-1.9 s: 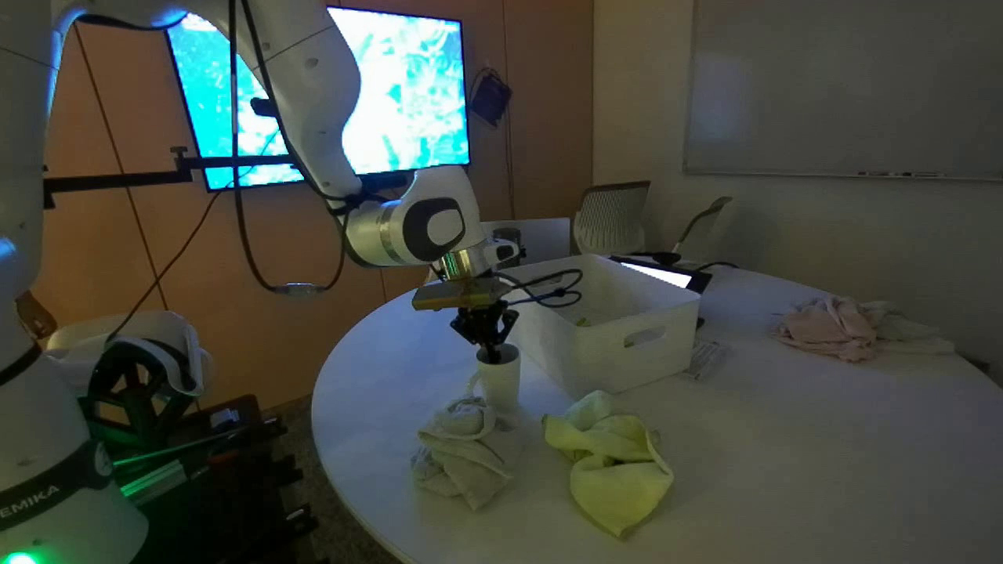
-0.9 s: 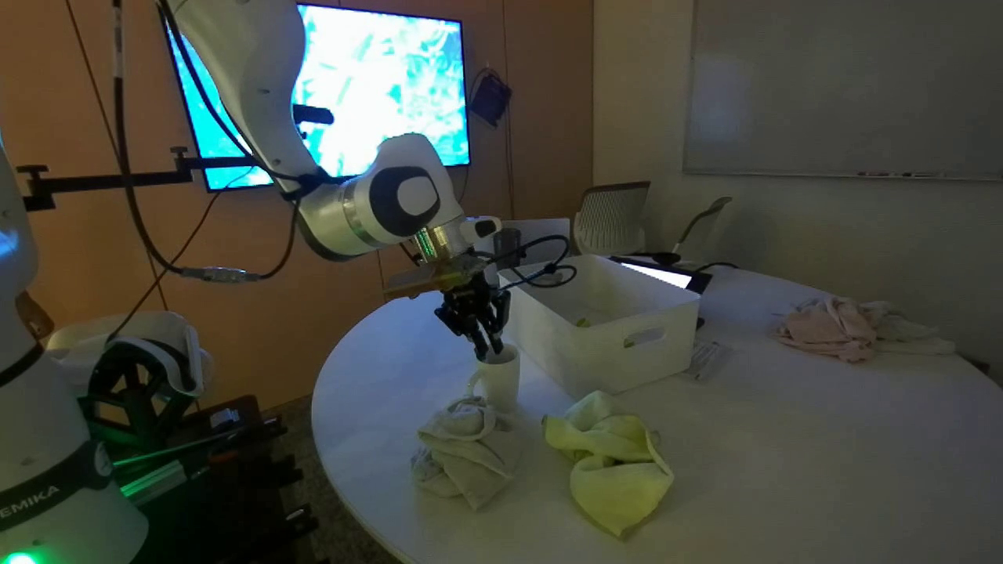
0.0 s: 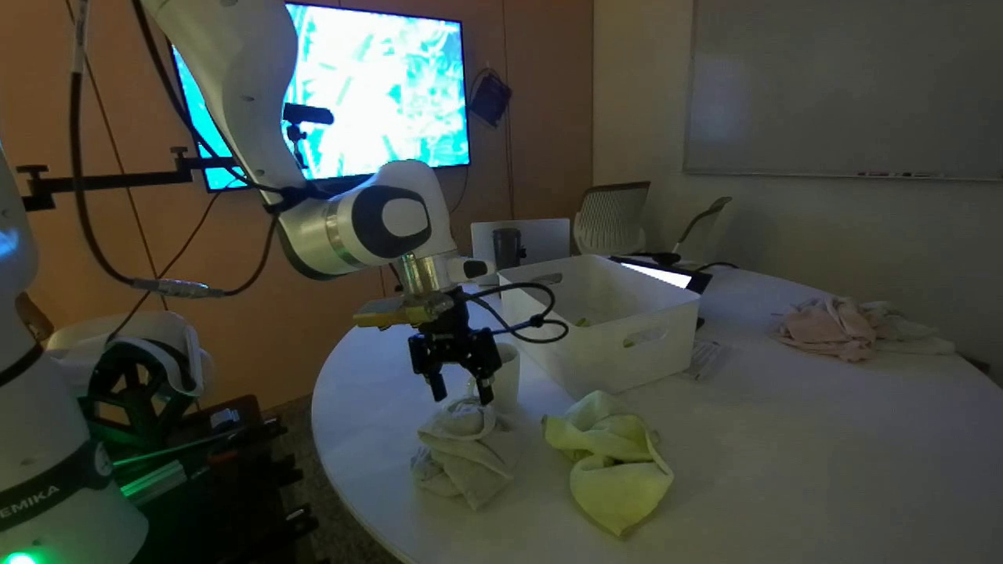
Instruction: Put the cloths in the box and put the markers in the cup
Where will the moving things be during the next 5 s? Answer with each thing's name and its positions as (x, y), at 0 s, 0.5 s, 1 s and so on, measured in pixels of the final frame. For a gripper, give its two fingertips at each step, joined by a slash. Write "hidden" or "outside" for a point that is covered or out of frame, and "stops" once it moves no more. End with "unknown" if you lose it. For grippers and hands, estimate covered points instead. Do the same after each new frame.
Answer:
yellow cloth: (611, 462) (611, 462) (611, 462) (611, 462) (611, 462) (611, 462) (611, 462) (611, 465) (613, 469) (628, 449) (658, 407)
gripper: (488, 400)/(444, 398) (476, 416)/(433, 412) (499, 416)/(455, 409) (558, 417)/(509, 408) (647, 448)/(580, 435) (666, 468)/(595, 455) (653, 488)/(584, 469) (647, 501)/(582, 480) (647, 507)/(605, 493) (639, 497)/(633, 495) (691, 413)/(686, 413)

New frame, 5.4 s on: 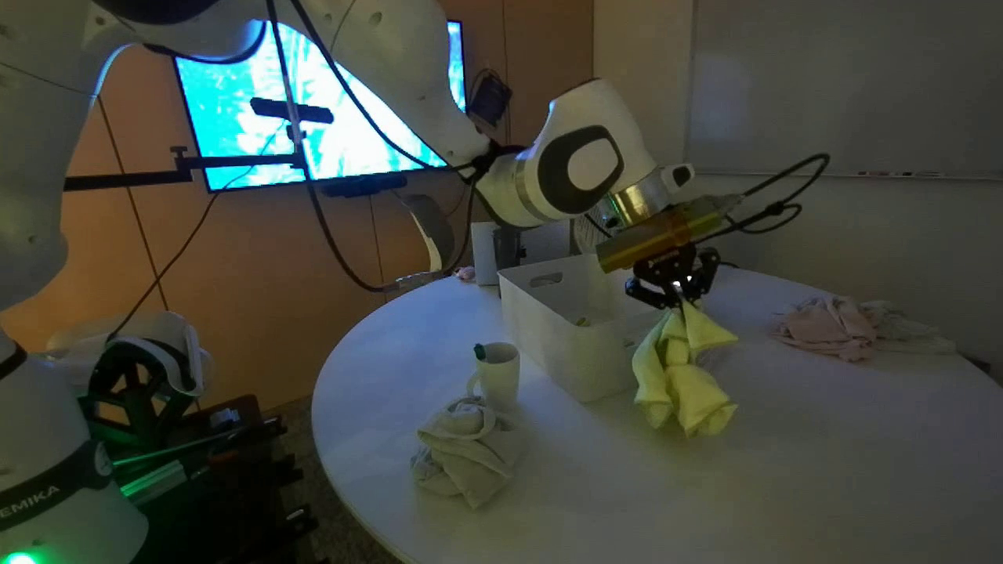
yellow cloth: (682, 373) (669, 315) (655, 276) (635, 261) (601, 266) (578, 277) (568, 296) (563, 310) (569, 315) stops
gripper: (698, 322)/(694, 323) (686, 243)/(683, 245) (688, 193)/(684, 196) (646, 180)/(643, 182) (590, 176)/(588, 179) (554, 188)/(552, 190) (555, 190)/(548, 197) (619, 191)/(585, 215) (673, 223)/(617, 251) (668, 311)/(608, 324) (657, 356)/(598, 356)

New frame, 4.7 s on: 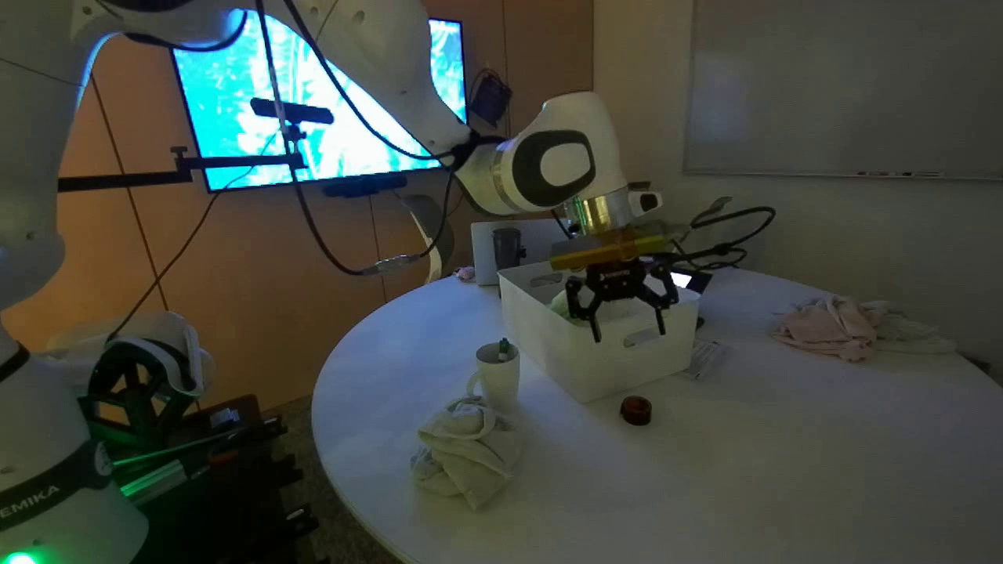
gripper: (661, 333)/(602, 341) (659, 362)/(601, 360) (665, 380)/(608, 374) (661, 398)/(606, 390) (661, 409)/(606, 399) (657, 416)/(603, 404) (654, 427)/(604, 415) (662, 421)/(612, 410) (676, 397)/(622, 389) (675, 410)/(622, 401) (694, 407)/(639, 397)

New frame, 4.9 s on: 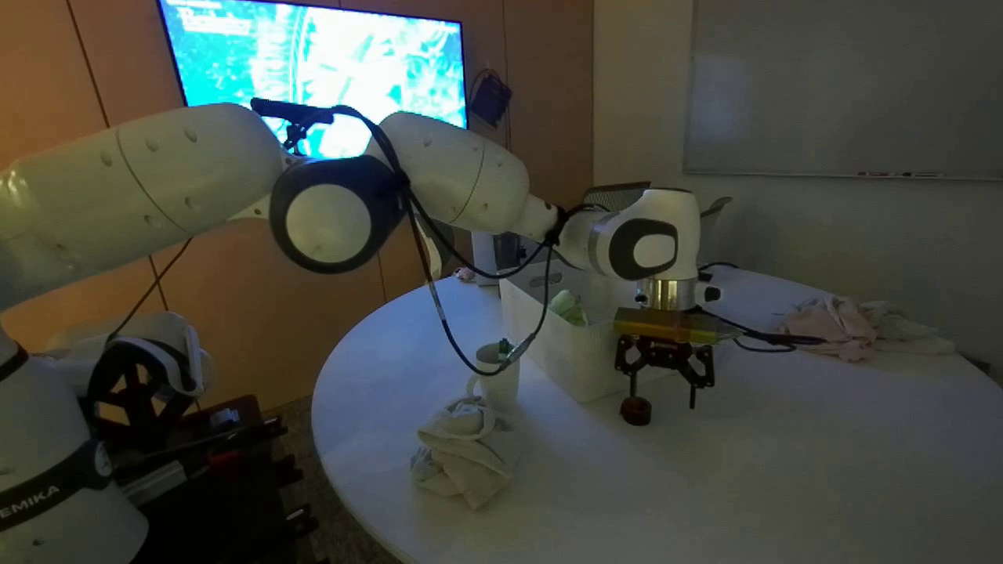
dark red tape roll: (636, 410) (639, 404) (652, 403) (667, 414) (672, 429) (647, 428) (616, 398) (571, 381) (523, 371) (480, 353) (464, 335)
gripper: (692, 407)/(637, 397) (700, 417)/(647, 407) (705, 425)/(653, 413) (725, 428)/(670, 419) (699, 448)/(671, 442) (666, 456)/(648, 451) (637, 417)/(619, 414) (587, 401)/(571, 397) (537, 389)/(523, 386) (500, 372)/(488, 369) (481, 351)/(470, 350)

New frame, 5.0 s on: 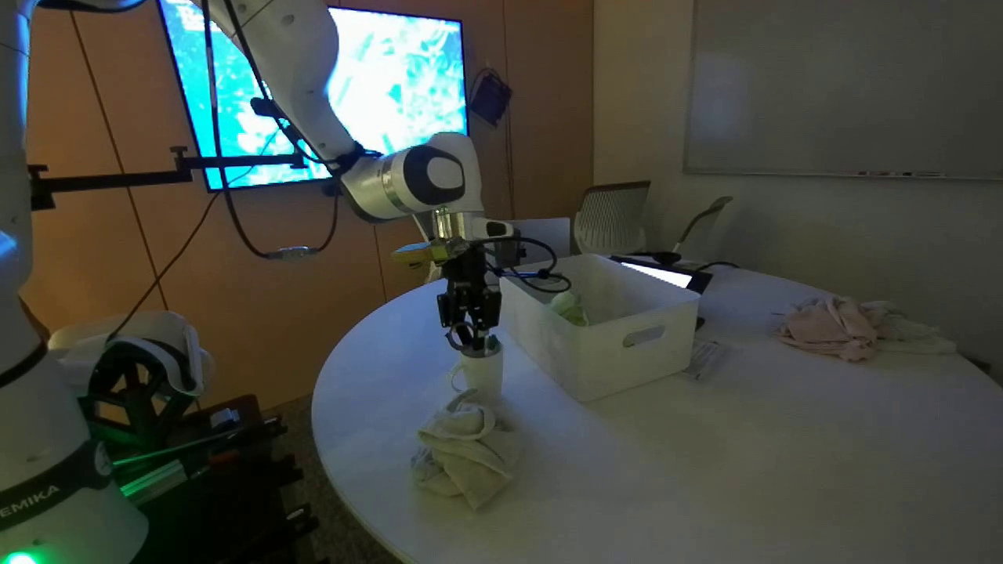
dark red tape roll: (464, 335) (461, 335) (458, 334) (468, 336) (478, 339) (488, 342) (493, 346) (491, 352) hidden hidden hidden
gripper: (481, 351)/(470, 350) (466, 350)/(455, 350) (474, 346)/(463, 345) (482, 349)/(471, 348) (496, 348)/(485, 347) (507, 348)/(496, 347) (513, 355)/(502, 354) (513, 353)/(500, 352) (523, 345)/(490, 343) (537, 339)/(502, 336) (546, 352)/(508, 346)

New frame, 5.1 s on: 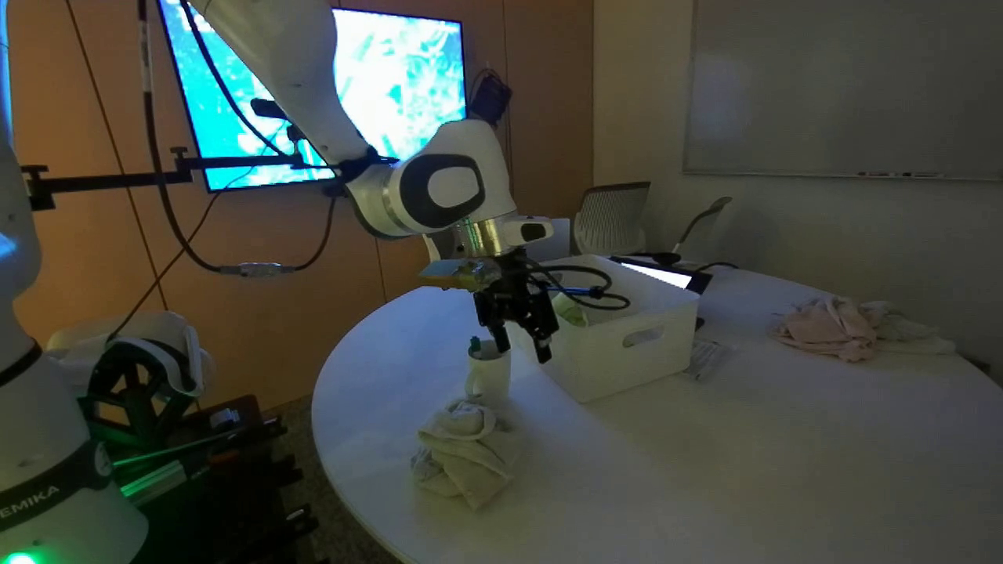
gripper: (545, 358)/(507, 350) (540, 393)/(491, 379) (547, 399)/(489, 387) (540, 412)/(485, 398) (504, 420)/(456, 404) (489, 416)/(442, 402) (474, 427)/(428, 412) (470, 437)/(425, 422) (474, 442)/(436, 430) (472, 432)/(460, 429) (483, 394)/(477, 393)

